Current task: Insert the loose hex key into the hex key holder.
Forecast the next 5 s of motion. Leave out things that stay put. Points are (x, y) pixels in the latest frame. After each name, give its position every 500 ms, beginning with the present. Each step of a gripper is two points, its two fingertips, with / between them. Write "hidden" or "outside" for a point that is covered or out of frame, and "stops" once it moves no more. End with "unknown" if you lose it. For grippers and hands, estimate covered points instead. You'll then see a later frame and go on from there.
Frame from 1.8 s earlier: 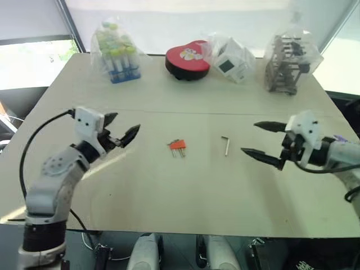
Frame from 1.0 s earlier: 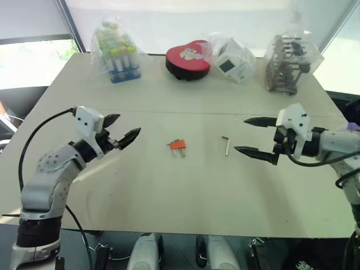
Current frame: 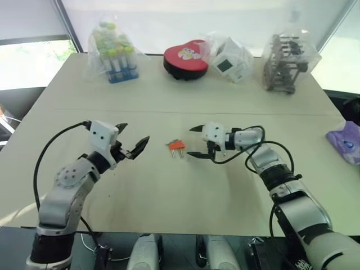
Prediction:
orange hex key holder with keys: (177, 146) (172, 147) (168, 146) (166, 145) (185, 114) (180, 120) (175, 126) (171, 129) (170, 127) (168, 125) (168, 125)
left gripper: (128, 123)/(150, 136) (126, 125)/(148, 138) (126, 124)/(148, 137) (128, 124)/(150, 137) (145, 102)/(164, 113) (154, 107)/(171, 121) (163, 113)/(177, 129) (170, 116)/(180, 130) (169, 117)/(177, 127) (168, 117)/(175, 123) (167, 118)/(175, 123)
right gripper: (189, 130)/(187, 152) (181, 130)/(178, 152) (175, 137)/(173, 151) (170, 140)/(169, 148) (191, 107)/(190, 119) (186, 113)/(186, 125) (180, 119)/(182, 130) (181, 120)/(182, 132) (201, 110)/(194, 127) (220, 99)/(206, 121) (230, 118)/(214, 131)

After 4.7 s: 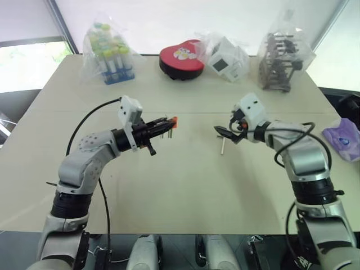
orange hex key holder with keys: (168, 124) (168, 125) (167, 125) (167, 125) (170, 121) (172, 116) stops
silver L-shaped hex key: (223, 145) (223, 145) (223, 144) (217, 133) (197, 90) (184, 81) (180, 90) (181, 93) (178, 94) stops
left gripper: (168, 118)/(175, 123) (167, 118)/(174, 123) (167, 119)/(174, 123) (167, 119)/(174, 123) (169, 115)/(176, 119) (171, 109)/(178, 113) stops
right gripper: (232, 112)/(214, 127) (230, 121)/(215, 134) (227, 131)/(216, 140) (219, 126)/(215, 129) (199, 79)/(196, 81) (188, 70)/(184, 73) (184, 82)/(180, 85) (184, 84)/(181, 87) (180, 84)/(177, 87) stops

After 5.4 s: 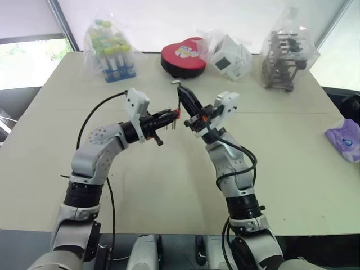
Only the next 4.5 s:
orange hex key holder with keys: (172, 116) (172, 116) (173, 116) (173, 116) (172, 114) (171, 112) (171, 110) (188, 125) (195, 142) (195, 151)
silver L-shaped hex key: (178, 95) (178, 94) (178, 94) (178, 93) (177, 94) (175, 95) (175, 103) (193, 125) (200, 143) (200, 151)
left gripper: (171, 110)/(178, 114) (172, 110)/(179, 114) (172, 109)/(179, 113) (173, 109)/(180, 113) (171, 107)/(179, 111) (170, 105)/(177, 109) (169, 103)/(177, 107) (188, 119)/(194, 121) (194, 135)/(200, 137) (195, 141)/(200, 143)
right gripper: (181, 85)/(177, 88) (181, 85)/(177, 88) (181, 84)/(177, 87) (180, 84)/(177, 87) (183, 90)/(177, 94) (187, 99)/(178, 104) (201, 110)/(186, 117) (237, 121)/(219, 128) (244, 125)/(226, 132) (244, 126)/(225, 133)

